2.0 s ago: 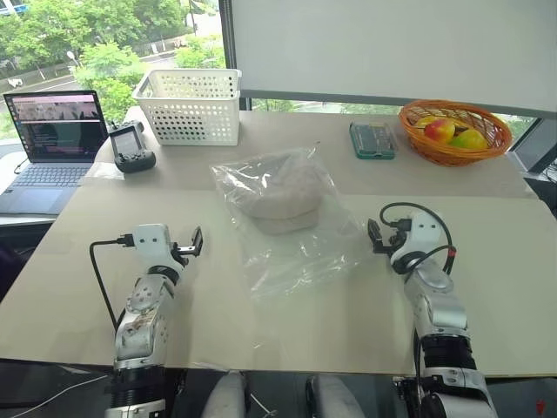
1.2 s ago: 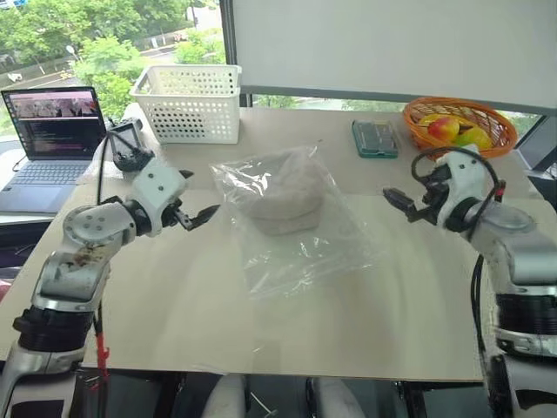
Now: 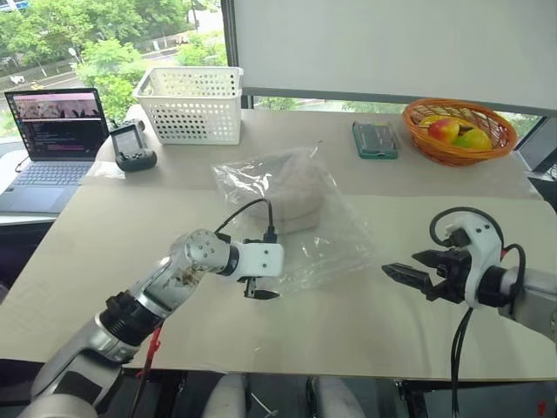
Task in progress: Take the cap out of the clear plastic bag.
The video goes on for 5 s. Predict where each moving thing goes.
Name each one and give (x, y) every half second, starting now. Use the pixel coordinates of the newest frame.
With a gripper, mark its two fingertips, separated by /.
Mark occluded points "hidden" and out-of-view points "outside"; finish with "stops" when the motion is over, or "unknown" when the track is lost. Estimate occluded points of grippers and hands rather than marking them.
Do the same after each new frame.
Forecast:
left gripper: (280, 295)/(277, 255) (287, 302)/(281, 260) (287, 285)/(280, 244) (283, 258)/(273, 218) (279, 231)/(266, 193) (284, 250)/(275, 210) (290, 290)/(295, 250) (278, 233)/(275, 192) (299, 295)/(296, 253) (281, 264)/(281, 224) (296, 233)/(287, 192)
right gripper: (381, 266)/(412, 255) (369, 291)/(388, 268) (365, 280)/(381, 255) (361, 280)/(378, 256) (358, 280)/(376, 258) (358, 280)/(377, 258) (362, 280)/(380, 257) (363, 273)/(381, 250) stops

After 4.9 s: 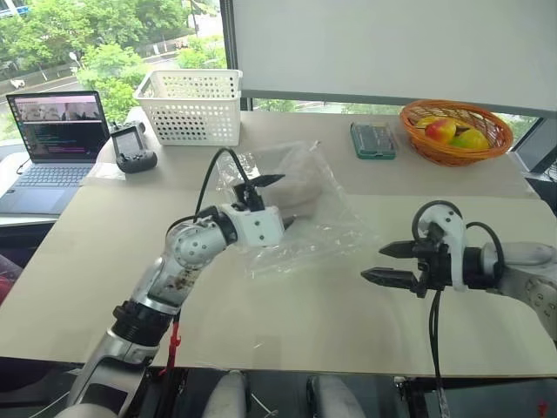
clear plastic bag: (294, 209) (294, 209) (293, 202) (294, 195) (294, 187) (291, 203) (295, 207) (294, 207) stops
left gripper: (296, 217)/(285, 175) (294, 299)/(292, 258) (276, 270)/(274, 232) (275, 236)/(268, 194) (275, 201)/(262, 157) (293, 256)/(284, 213) (287, 268)/(281, 225) (290, 258)/(283, 217) (296, 261)/(290, 220) (300, 268)/(296, 228) (291, 255)/(288, 216)
right gripper: (360, 273)/(379, 252) (358, 273)/(376, 252) (359, 275)/(378, 253) (357, 274)/(376, 253) (355, 273)/(373, 252) (381, 277)/(402, 253) (364, 273)/(383, 247) (352, 269)/(371, 244) (353, 271)/(373, 247) (358, 275)/(379, 252) (358, 274)/(380, 252)

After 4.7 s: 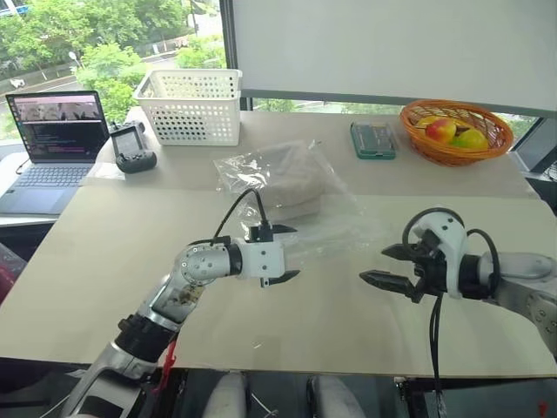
clear plastic bag: (293, 206) (293, 200) (293, 192) (294, 186) (293, 200) stops
left gripper: (300, 271)/(298, 231) (285, 244)/(282, 206) (274, 216)/(271, 184) (284, 186)/(276, 167) (299, 179)/(288, 156) (318, 240)/(317, 211) (306, 264)/(310, 223) (297, 251)/(300, 211) (309, 272)/(307, 232) (304, 264)/(301, 225) (300, 263)/(295, 224)
right gripper: (359, 275)/(381, 253) (358, 274)/(379, 251) (351, 273)/(373, 250) (327, 272)/(348, 249) (313, 249)/(338, 229) (342, 227)/(370, 212) (357, 221)/(387, 208) (359, 220)/(390, 207) (358, 220)/(388, 208) (355, 223)/(385, 210) (352, 225)/(381, 212)

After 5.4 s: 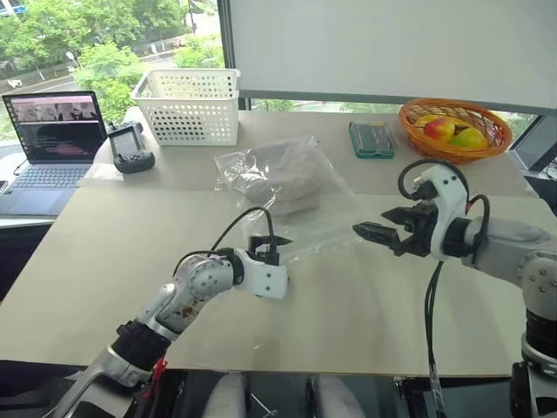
clear plastic bag: (293, 202) (294, 193) (296, 171) (296, 168) (292, 165) (287, 166) (280, 170) stops
beige cap: (282, 179) (284, 179) (285, 171) (284, 169) (281, 167) (277, 167) (273, 166) (270, 166) (268, 166) (271, 166) (274, 166)
left gripper: (289, 279)/(292, 241) (271, 246)/(270, 213) (268, 182)/(263, 173) (264, 169)/(261, 165) (265, 172)/(262, 169) (266, 183)/(264, 178) (281, 241)/(274, 223) (314, 187)/(289, 150) (286, 209)/(265, 173) (284, 189)/(259, 154) (270, 188)/(251, 148)
right gripper: (352, 227)/(380, 214) (346, 226)/(374, 213) (334, 226)/(360, 213) (308, 198)/(324, 194) (333, 170)/(344, 169) (343, 159)/(347, 158) (331, 143)/(335, 140) (318, 151)/(321, 148) (310, 149)/(314, 146) (310, 148)/(313, 146) (315, 151)/(319, 148)

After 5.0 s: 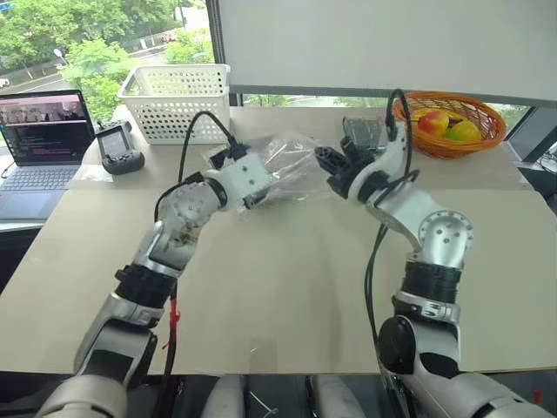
clear plastic bag: (276, 170) (273, 168) (278, 169) (302, 148) (308, 194) (318, 195) (331, 194) (339, 195) (333, 201) (332, 215) (325, 217)
beige cap: (274, 166) (272, 166) (276, 167) (280, 154) (295, 188) (305, 192) (314, 192) (319, 192) (317, 195) (317, 203) (314, 203)
left gripper: (270, 188)/(251, 148) (265, 166)/(253, 150) (272, 165)/(268, 161) (296, 131)/(294, 128) (319, 214)/(317, 210) (329, 201)/(327, 198) (347, 207)/(346, 203) (352, 212)/(350, 208) (355, 215)/(353, 211) (350, 230)/(348, 227) (342, 236)/(340, 233)
right gripper: (315, 151)/(319, 148) (312, 165)/(318, 162) (318, 170)/(329, 168) (323, 202)/(347, 193) (328, 205)/(355, 194) (343, 219)/(364, 208) (354, 224)/(361, 222) (363, 199)/(370, 197) (351, 215)/(362, 206) (351, 238)/(352, 224) (347, 250)/(345, 232)

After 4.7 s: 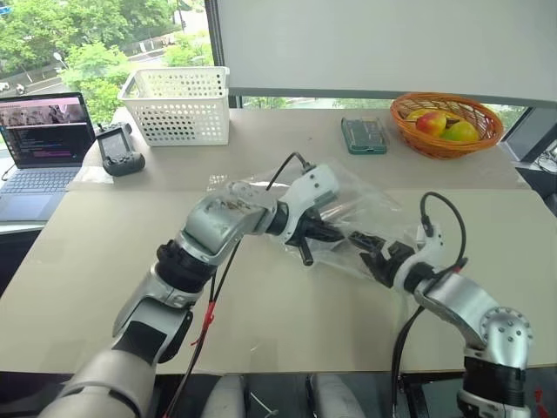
clear plastic bag: (330, 219) (323, 215) (315, 210) (314, 205) (327, 205) (340, 201) (353, 196) (360, 202) (368, 181) (367, 164) (359, 162)
beige cap: (316, 205) (314, 203) (311, 200) (313, 197) (334, 200) (347, 191) (357, 178) (363, 192) (369, 186) (366, 178) (356, 186)
left gripper: (345, 238)/(343, 234) (340, 235)/(339, 232) (336, 233)/(335, 229) (335, 232)/(333, 229) (338, 234)/(336, 230) (345, 214)/(343, 211) (353, 189)/(351, 185) (353, 185)/(352, 182) (349, 187)/(348, 183) (336, 183)/(335, 180) (318, 176)/(317, 173)
right gripper: (359, 253)/(350, 235) (338, 248)/(342, 230) (327, 237)/(337, 223) (340, 226)/(348, 216) (361, 227)/(364, 221) (367, 210)/(370, 205) (369, 188)/(372, 183) (380, 206)/(382, 201) (383, 202)/(385, 195) (377, 200)/(380, 193) (376, 218)/(379, 213)

